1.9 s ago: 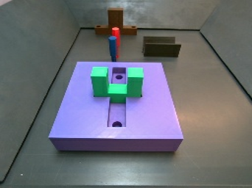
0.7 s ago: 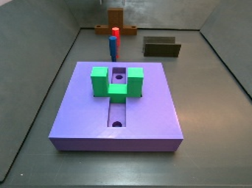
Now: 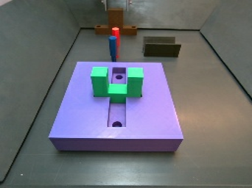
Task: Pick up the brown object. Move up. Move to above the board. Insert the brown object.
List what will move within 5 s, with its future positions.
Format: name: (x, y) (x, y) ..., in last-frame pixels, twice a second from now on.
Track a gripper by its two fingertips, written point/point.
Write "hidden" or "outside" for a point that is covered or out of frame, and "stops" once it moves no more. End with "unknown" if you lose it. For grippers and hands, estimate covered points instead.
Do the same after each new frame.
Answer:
gripper: (127, 10)/(107, 9) (126, 11)/(106, 11) (124, 16)/(104, 15) (119, 16)/(110, 15) (118, 16)/(109, 15) (119, 17)/(110, 16) (119, 13)/(110, 13) outside outside outside outside

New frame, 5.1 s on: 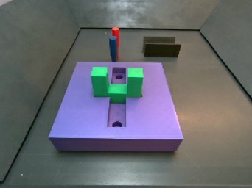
brown T-shaped block: hidden hidden (115, 1) (117, 5) (117, 13) (119, 23) (121, 37) (122, 50) (119, 59) (114, 66) (116, 77)
gripper: outside outside outside outside outside outside (124, 13)/(123, 6) (124, 29)/(126, 20) (122, 40)/(124, 30) (116, 47)/(119, 37) (115, 65)/(118, 54)

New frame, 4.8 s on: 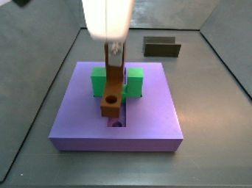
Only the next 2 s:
brown T-shaped block: (115, 74) (118, 81) (118, 85) (116, 86) (119, 91)
gripper: (116, 59)/(119, 48) (117, 67)/(119, 56) (126, 70)/(127, 60) (118, 71)/(119, 60) (124, 79)/(125, 68)

